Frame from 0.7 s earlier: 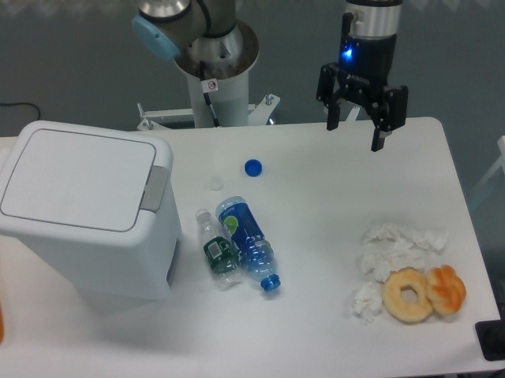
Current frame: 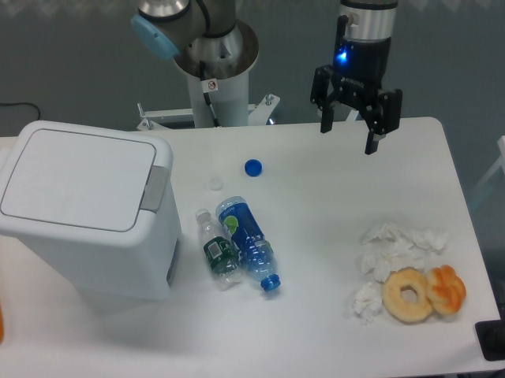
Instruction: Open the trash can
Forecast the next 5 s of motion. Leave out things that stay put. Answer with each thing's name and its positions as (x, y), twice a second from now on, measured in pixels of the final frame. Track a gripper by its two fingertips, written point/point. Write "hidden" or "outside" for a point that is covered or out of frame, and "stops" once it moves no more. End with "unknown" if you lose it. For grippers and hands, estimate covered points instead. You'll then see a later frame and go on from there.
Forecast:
gripper: (367, 153)/(326, 133) (367, 154)/(325, 134) (362, 157)/(318, 138) (365, 156)/(316, 139) (353, 161)/(297, 149) (329, 183)/(267, 175) (293, 192)/(231, 185) (261, 208)/(201, 199) (247, 210)/(189, 200) (224, 211)/(167, 199) (219, 211)/(163, 199)

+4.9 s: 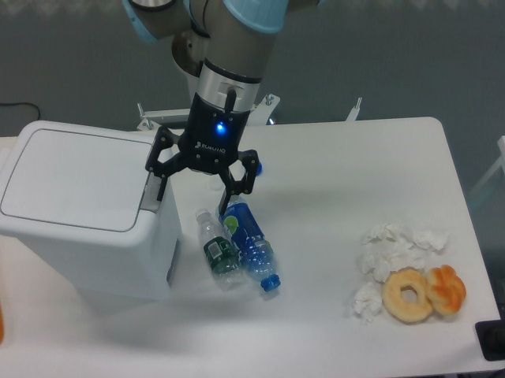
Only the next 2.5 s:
white trash can lid: (78, 180) (78, 180) (78, 180) (19, 140) (11, 142) (8, 143)
gripper: (219, 211)/(163, 199) (219, 211)/(163, 199) (216, 212)/(160, 199) (216, 212)/(161, 200) (222, 210)/(165, 198) (277, 201)/(217, 189)

